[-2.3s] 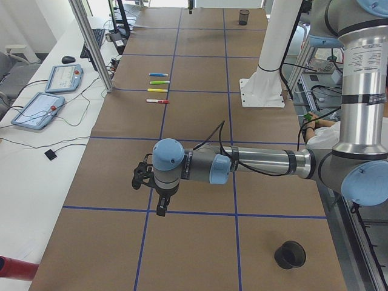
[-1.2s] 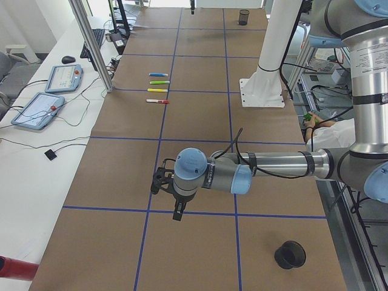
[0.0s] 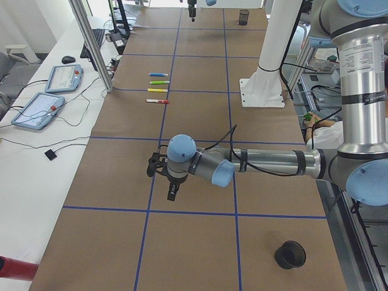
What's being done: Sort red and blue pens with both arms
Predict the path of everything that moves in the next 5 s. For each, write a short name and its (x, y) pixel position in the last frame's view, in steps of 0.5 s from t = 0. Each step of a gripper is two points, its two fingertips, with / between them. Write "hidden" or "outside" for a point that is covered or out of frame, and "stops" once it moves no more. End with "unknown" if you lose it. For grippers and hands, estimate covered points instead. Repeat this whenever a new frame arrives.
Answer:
robot's left gripper: (173, 198)/(179, 178) (163, 165)/(170, 148) (161, 134)/(166, 120) (156, 116)/(161, 105) (153, 106)/(157, 97) (149, 103)/(153, 97) (147, 103)/(151, 97) (149, 103)/(152, 98) stops

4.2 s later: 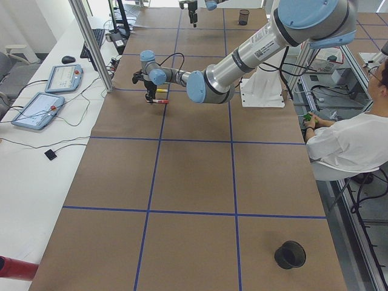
red and white marker: (158, 101) (156, 99) (155, 96) (154, 100) (155, 121) (162, 146) (179, 176) (196, 207) (224, 226) (253, 245) (266, 252)
robot's left gripper: (151, 104)/(154, 99) (152, 104)/(153, 100) (150, 98)/(150, 97) (146, 98)/(147, 96) (146, 119)/(147, 117) (152, 148)/(152, 145) (164, 173)/(165, 169) (194, 208)/(194, 204) (224, 235)/(223, 230) (251, 249)/(250, 244) (263, 258)/(261, 253)

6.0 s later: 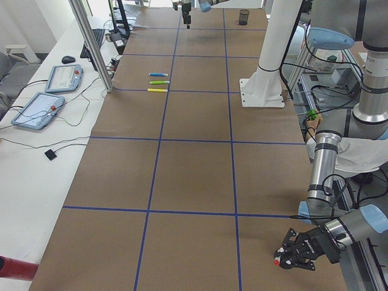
red and white marker: (279, 256) (285, 254) (291, 253) (294, 254) (296, 256) (297, 258) (297, 260) (295, 260) (292, 259) hidden hidden
robot's left gripper: (277, 262)/(274, 257) (283, 269)/(280, 265) (290, 261)/(286, 256) (294, 257)/(291, 253) (297, 261)/(293, 257) (297, 266)/(294, 262) (298, 267)/(294, 263) (299, 269)/(292, 261) (302, 270)/(286, 251) (298, 282)/(281, 260) (269, 284)/(257, 259)

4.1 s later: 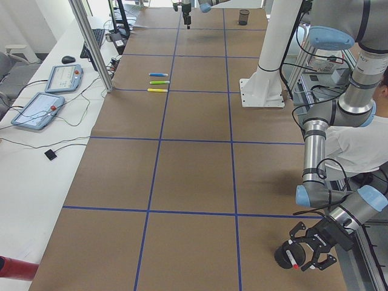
robot's left gripper: (301, 270)/(285, 251) (296, 285)/(279, 262) (259, 282)/(249, 256) (191, 245)/(193, 222) (162, 202)/(167, 184) (152, 177)/(157, 160) (152, 171)/(158, 154) stops
robot's right gripper: (188, 30)/(185, 26) (188, 30)/(185, 26) (188, 30)/(185, 26) (187, 30)/(184, 26) (185, 30)/(183, 26) (177, 37)/(176, 33) (165, 53)/(166, 47) (155, 67)/(158, 61) (153, 74)/(156, 67) (153, 76)/(155, 70) (153, 77)/(156, 72)

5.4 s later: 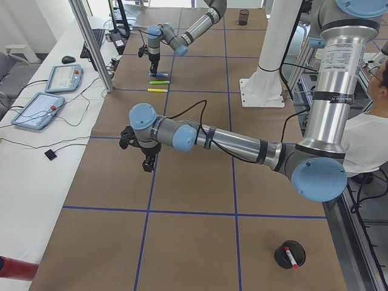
blue marker: (158, 75) (160, 64) (163, 53) (175, 38) (190, 21) (205, 10) (220, 7) (232, 6) (237, 7) (240, 7) (240, 6)
robot's right gripper: (154, 77)/(155, 74) (152, 74)/(153, 73) (156, 56)/(157, 55) (170, 35)/(171, 34) (184, 22)/(184, 21) (200, 8)/(200, 8) (216, 6)/(216, 5) (231, 7)/(230, 6) (237, 8)/(237, 8) (236, 6)/(236, 6) (236, 4)/(236, 3)

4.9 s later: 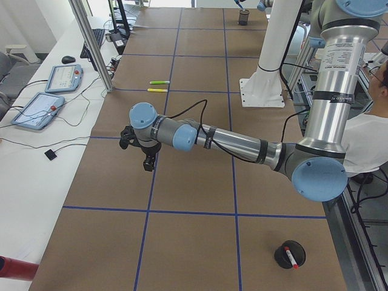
blue marker: (240, 6) (240, 6) (240, 7) (241, 8) (241, 11) (242, 14) stops
robot's left gripper: (152, 168)/(157, 151) (152, 167)/(157, 150) (152, 166)/(158, 149) (153, 166)/(158, 148) (153, 165)/(158, 147) (153, 164)/(158, 146) (153, 163)/(158, 145) (153, 163)/(158, 145) (153, 166)/(158, 148) (149, 172)/(155, 154) (149, 181)/(156, 162)
robot's right gripper: (236, 4)/(236, 4) (236, 4)/(236, 3) (236, 4)/(236, 3) (237, 6)/(237, 5) (238, 8)/(238, 7) (238, 10)/(239, 7) (234, 4)/outside outside outside (186, 7)/(184, 3) (183, 15)/(181, 10)

